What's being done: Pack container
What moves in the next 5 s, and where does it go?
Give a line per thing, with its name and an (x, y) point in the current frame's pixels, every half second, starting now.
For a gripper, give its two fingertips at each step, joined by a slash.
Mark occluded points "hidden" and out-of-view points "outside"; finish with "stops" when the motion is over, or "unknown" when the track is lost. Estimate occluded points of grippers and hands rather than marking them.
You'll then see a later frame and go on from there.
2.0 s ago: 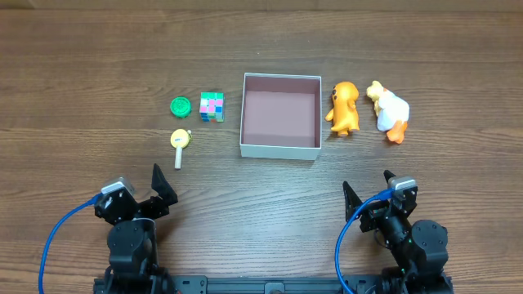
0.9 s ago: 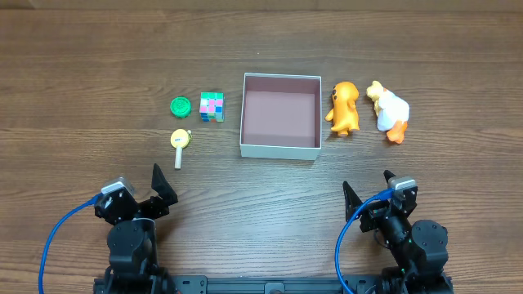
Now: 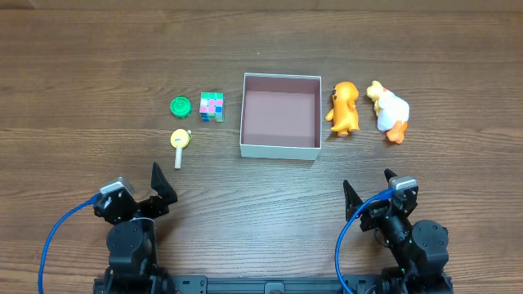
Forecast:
orange dinosaur toy: (344, 109) (344, 109) (344, 109) (344, 109) (344, 109) (346, 105) (341, 94) (290, 101) (269, 111) (270, 115) (270, 115)
robot's left gripper: (116, 181)/(155, 165) (139, 176)/(178, 169) (133, 145)/(176, 136) (133, 99)/(178, 90) (137, 112)/(181, 104) stops
robot's right gripper: (345, 184)/(384, 172) (334, 188)/(367, 170) (347, 159)/(384, 157) (337, 103)/(376, 110) (336, 101)/(370, 109) (340, 110)/(354, 114) (356, 80)/(358, 81) (278, 97)/(280, 97) (263, 107)/(275, 110) (289, 104)/(289, 104) (322, 82)/(322, 82)

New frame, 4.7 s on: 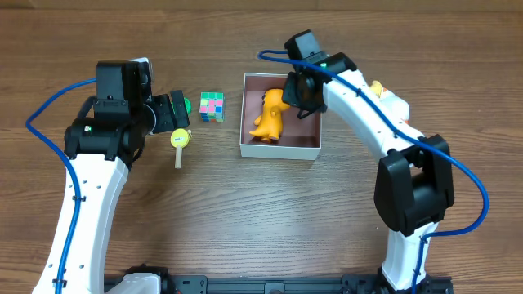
white plush duck: (391, 111) (391, 111) (390, 111) (386, 109) (345, 99) (293, 92) (295, 102) (296, 107) (300, 123) stops
robot's right gripper: (300, 100)/(300, 100) (346, 69)/(349, 69) (392, 89)/(428, 103) (383, 113)/(394, 117) (342, 93)/(347, 94) (298, 101)/(303, 102) (300, 113)/(305, 114) (287, 102)/(311, 101) (285, 90)/(312, 88) (300, 115)/(302, 115) (298, 124)/(301, 123)

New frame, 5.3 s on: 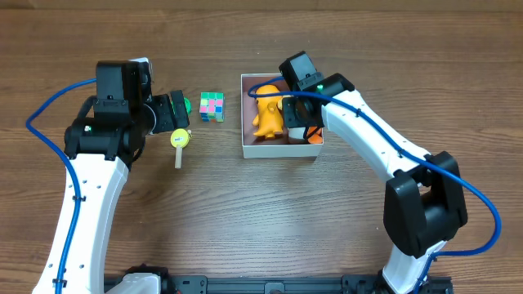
white box with pink interior: (282, 116) (282, 116) (282, 116) (282, 116) (283, 115) (288, 114) (293, 112) (293, 112) (286, 112) (280, 111) (275, 111)
white plush duck: (300, 122) (300, 122) (300, 121) (300, 121) (301, 120) (305, 115) (310, 111) (310, 111) (303, 115) (298, 116) (293, 117)
robot's left gripper: (139, 113)/(182, 105) (139, 113)/(182, 105) (139, 110)/(182, 102) (139, 111)/(182, 103) (141, 116)/(184, 108) (141, 118)/(184, 110) (141, 120)/(184, 112) (141, 120)/(184, 112) (141, 121)/(184, 113) (149, 116)/(191, 112) (168, 82)/(208, 87)
robot's right gripper: (299, 117)/(303, 117) (296, 106)/(298, 105) (295, 129)/(296, 129) (308, 110)/(309, 110) (298, 122)/(298, 122) (295, 131)/(295, 131) (304, 111)/(308, 111) (329, 86)/(331, 86) (337, 127)/(337, 127) (321, 129)/(338, 133) (344, 101)/(381, 117)

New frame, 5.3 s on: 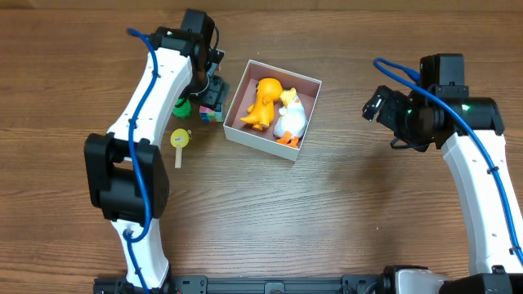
multicolored puzzle cube: (212, 107) (212, 107) (212, 107) (212, 107) (212, 107) (212, 107) (212, 107) (208, 97) hidden hidden (244, 123)
robot's left gripper: (190, 97)/(218, 106) (212, 105)/(212, 106) (234, 119)/(234, 119) (208, 101)/(227, 106) (196, 92)/(229, 97) (199, 98)/(227, 102) (203, 115)/(225, 116) (200, 104)/(221, 105) (239, 96)/(261, 101) (245, 129)/(265, 133) (238, 113)/(277, 120)

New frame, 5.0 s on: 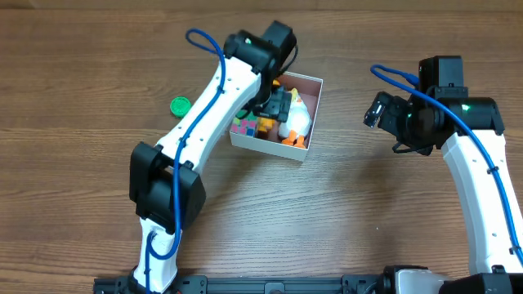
robot's left gripper: (238, 113)/(277, 120) (247, 107)/(255, 109) (240, 131)/(254, 134) (239, 129)/(256, 133) (253, 104)/(253, 104) (247, 126)/(249, 126) (226, 93)/(251, 98) (133, 91)/(164, 86) (155, 105)/(188, 101) (163, 114)/(196, 110) (166, 108)/(196, 105)

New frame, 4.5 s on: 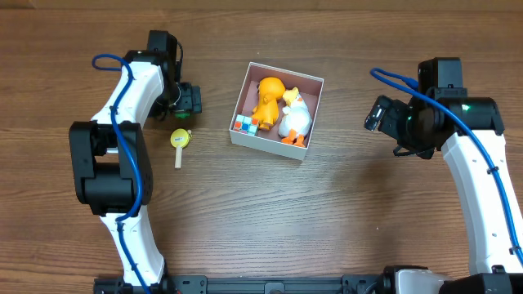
green round cap: (180, 106) (180, 106) (180, 106) (180, 107) (179, 110) (220, 90) (253, 120) (269, 136) stops
robot's left gripper: (163, 114)/(196, 110) (166, 108)/(196, 105) (168, 111)/(195, 108) (172, 112)/(191, 110) (172, 117)/(189, 116) (212, 88)/(231, 92) (261, 118)/(278, 126) (253, 130)/(284, 143) (204, 88)/(236, 96) (143, 132)/(183, 131) (165, 161)/(187, 162)
robot's right gripper: (368, 121)/(405, 140) (370, 123)/(408, 142) (371, 124)/(409, 143) (371, 125)/(409, 144) (371, 125)/(409, 144) (371, 125)/(409, 145) (371, 129)/(409, 148) (371, 130)/(409, 149) (371, 132)/(409, 151) (369, 127)/(406, 146) (369, 122)/(406, 141)

